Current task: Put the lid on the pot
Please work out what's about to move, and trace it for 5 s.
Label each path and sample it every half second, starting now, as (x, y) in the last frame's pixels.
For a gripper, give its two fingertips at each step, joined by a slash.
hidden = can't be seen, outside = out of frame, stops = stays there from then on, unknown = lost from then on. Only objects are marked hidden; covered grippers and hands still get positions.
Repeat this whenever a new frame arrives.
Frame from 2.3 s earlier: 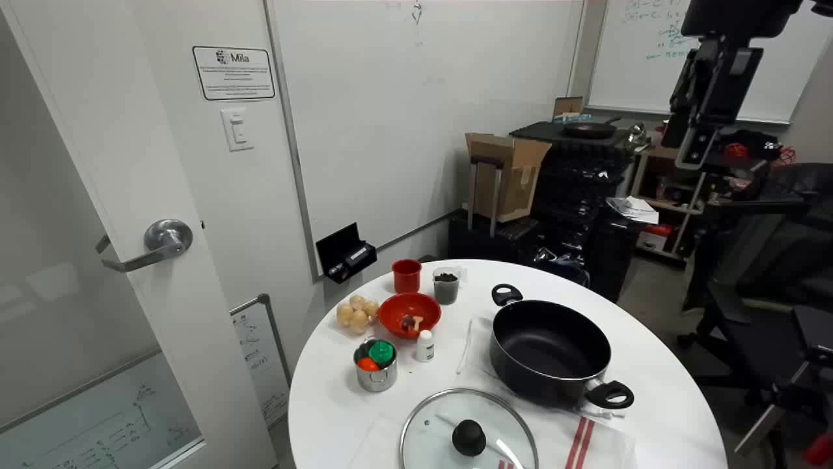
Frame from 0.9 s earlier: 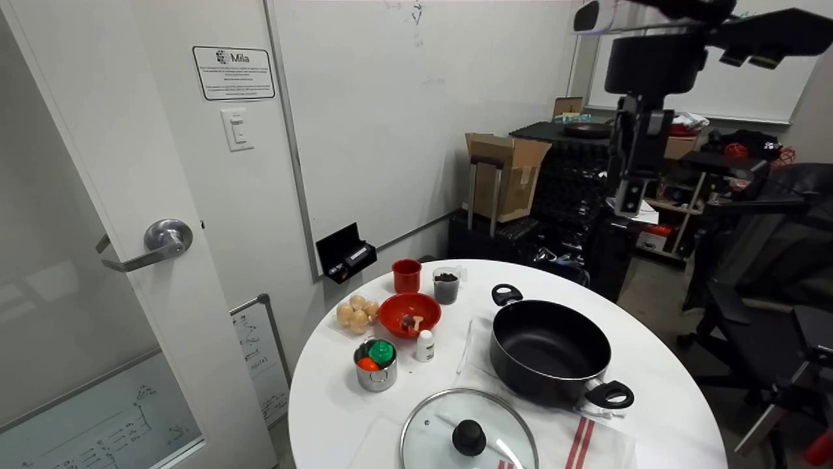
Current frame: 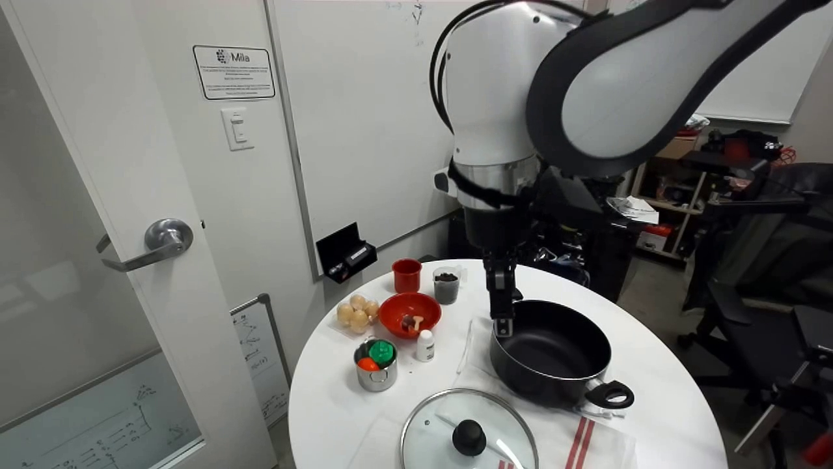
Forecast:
glass lid with black knob: (469, 446) (469, 446) (469, 446) (469, 446) (469, 446) (469, 446) (469, 443) (465, 434) (459, 425) (455, 414) (468, 395)
gripper: (500, 290)/(500, 330) (474, 323)/(471, 363) (465, 353)/(462, 394) (470, 383)/(469, 425) (471, 399)/(471, 442) (472, 404)/(473, 445) (470, 416)/(471, 439) (467, 414)/(468, 436) (459, 395)/(459, 417) (457, 382)/(458, 404) (462, 358)/(462, 379)

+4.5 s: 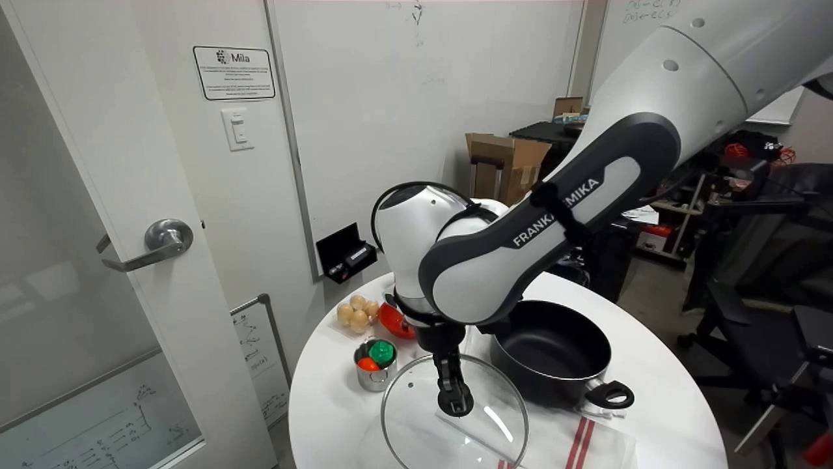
glass lid with black knob: (454, 416) (467, 396) (480, 376) (496, 362) (514, 351) (532, 341) (538, 337) (543, 334) (547, 331) stops
gripper: (457, 383)/(458, 406) (461, 360)/(462, 381) (480, 342)/(479, 359) (502, 331)/(497, 344) (523, 321)/(516, 330) (540, 318)/(531, 325) (547, 318)/(537, 323) (552, 313)/(541, 318) (557, 310)/(545, 315) stops

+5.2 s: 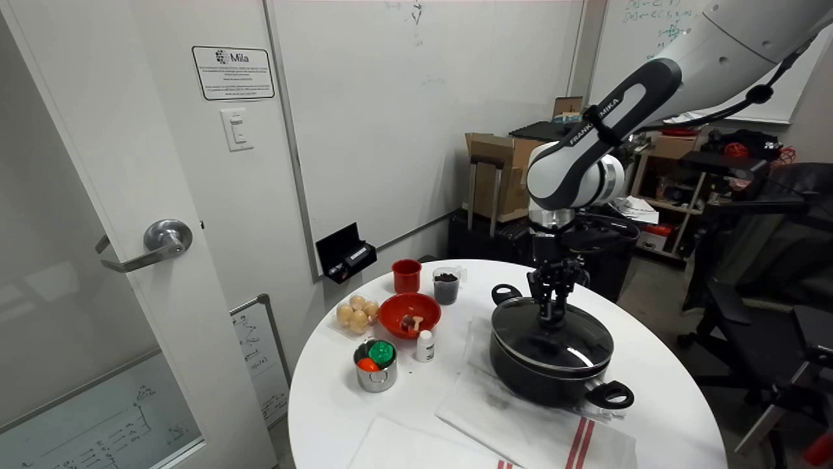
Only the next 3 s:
gripper: (561, 314)/(548, 319) (561, 315)/(547, 320) (560, 316)/(546, 321) (560, 316)/(545, 321) (560, 302)/(533, 310) (557, 300)/(531, 308) (553, 299)/(527, 308)

